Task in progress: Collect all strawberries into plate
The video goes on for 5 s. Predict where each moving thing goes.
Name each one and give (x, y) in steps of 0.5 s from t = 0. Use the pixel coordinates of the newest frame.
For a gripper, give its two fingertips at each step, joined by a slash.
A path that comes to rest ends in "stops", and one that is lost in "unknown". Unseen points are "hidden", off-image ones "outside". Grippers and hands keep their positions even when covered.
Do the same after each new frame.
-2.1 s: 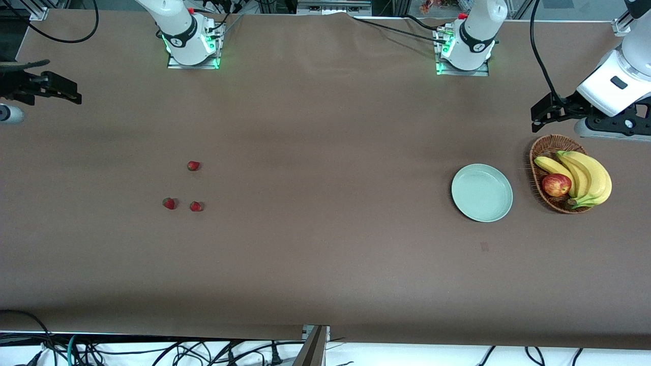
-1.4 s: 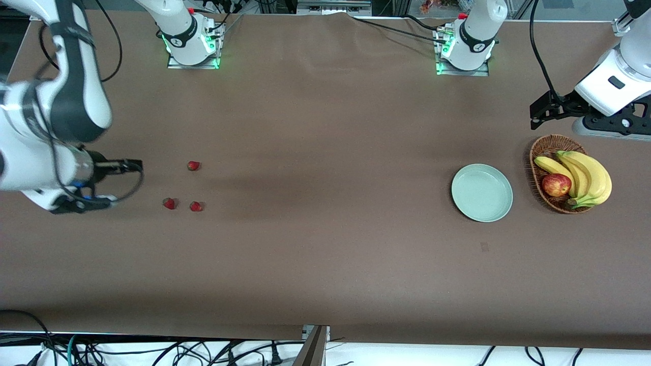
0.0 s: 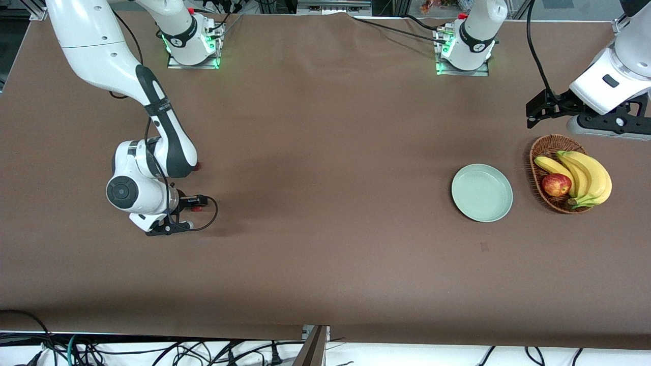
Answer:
red strawberry: (196, 206) (196, 206) (229, 211) (278, 202) (328, 193) (367, 185) (367, 185) (367, 185) (367, 185) hidden hidden
robot's left gripper: (529, 125)/(572, 129) (529, 125)/(572, 129) (529, 125)/(572, 129) (529, 125)/(572, 129) (529, 125)/(572, 129) (529, 125)/(572, 129) (524, 125)/(566, 130) (435, 158)/(466, 166) (378, 185)/(404, 195) (355, 185)/(380, 193) (347, 177)/(371, 180)
robot's right gripper: (178, 207)/(202, 203) (188, 206)/(197, 205) (222, 210)/(231, 209) (307, 196)/(316, 198) (362, 179)/(370, 180) (349, 186)/(369, 191) (278, 204)/(306, 207) (188, 201)/(217, 204) (147, 193)/(175, 195) (153, 197)/(179, 197) (157, 199)/(174, 199)

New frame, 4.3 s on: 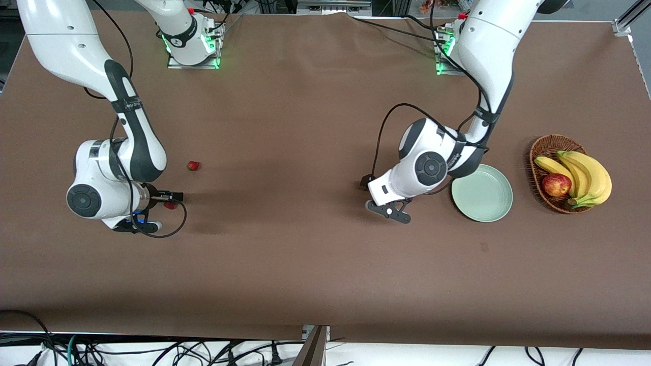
red strawberry: (170, 203) (170, 204) (169, 206) (172, 210) (191, 209) (255, 200) (304, 192) (338, 185) (372, 178) (376, 177) (377, 178)
robot's left gripper: (366, 187)/(391, 198) (345, 177)/(370, 182) (351, 178)/(371, 182) (357, 181)/(366, 183) (392, 175)/(401, 178) (449, 182)/(457, 188) (483, 182)/(490, 190) (489, 183)/(494, 191) (483, 182)/(493, 199) (455, 169)/(471, 190) (397, 173)/(422, 181)
robot's right gripper: (151, 194)/(178, 196) (152, 199)/(178, 199) (162, 199)/(170, 199) (168, 205)/(176, 204) (179, 205)/(186, 204) (244, 197)/(251, 198) (322, 188)/(329, 190) (371, 175)/(377, 177) (377, 169)/(389, 174) (312, 182)/(337, 190) (212, 186)/(238, 189)

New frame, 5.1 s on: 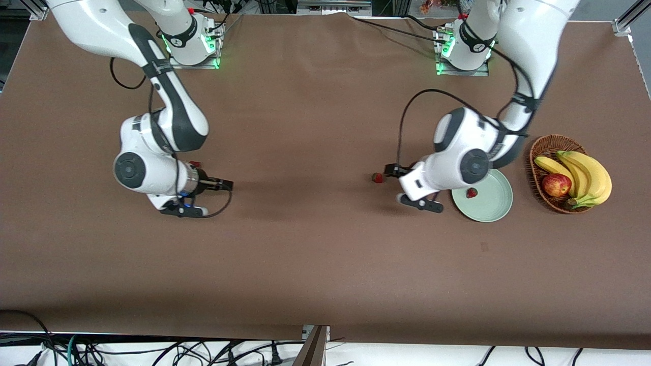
red strawberry: (472, 192) (472, 192) (472, 192) (472, 192) (472, 192) hidden hidden hidden hidden hidden (464, 181)
red strawberry: (377, 178) hidden hidden hidden hidden hidden hidden hidden (496, 207) stops
red strawberry: (193, 166) hidden hidden hidden (191, 179) (236, 184) (282, 190) (317, 200) (352, 210) (366, 213) (366, 213)
robot's left gripper: (388, 173)/(413, 180) (368, 178)/(394, 181) (368, 176)/(387, 178) (373, 177)/(382, 178) (411, 173)/(422, 176) (470, 185)/(479, 191) (464, 183)/(482, 197) (460, 182)/(482, 199) (436, 180)/(459, 195) (415, 185)/(437, 198) (375, 200)/(400, 212)
robot's right gripper: (202, 184)/(228, 187) (181, 171)/(207, 173) (184, 164)/(208, 166) (192, 163)/(200, 164) (191, 172)/(196, 173) (204, 178)/(209, 178) (299, 183)/(303, 185) (363, 192)/(367, 194) (373, 190)/(381, 194) (315, 190)/(341, 200) (216, 193)/(246, 196)

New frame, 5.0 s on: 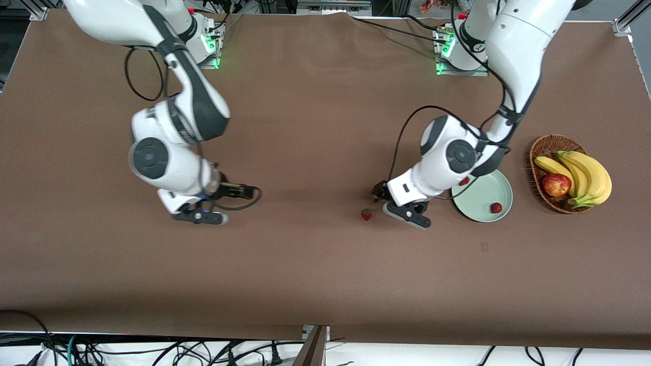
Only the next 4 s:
red strawberry: (366, 213) (366, 214) (365, 216) (367, 220) hidden (464, 198) stops
robot's left gripper: (375, 200)/(400, 212) (349, 203)/(372, 213) (356, 212)/(366, 216) (367, 214)/(376, 217) (423, 197)/(432, 203) (466, 193)/(473, 201) (460, 184)/(479, 204) (481, 165)/(510, 179) (511, 149)/(550, 156)
robot's right gripper: (216, 193)/(246, 196) (122, 179)/(155, 178) (56, 140)/(95, 141) (45, 120)/(86, 122) (29, 112)/(72, 114) (38, 109)/(81, 110) stops

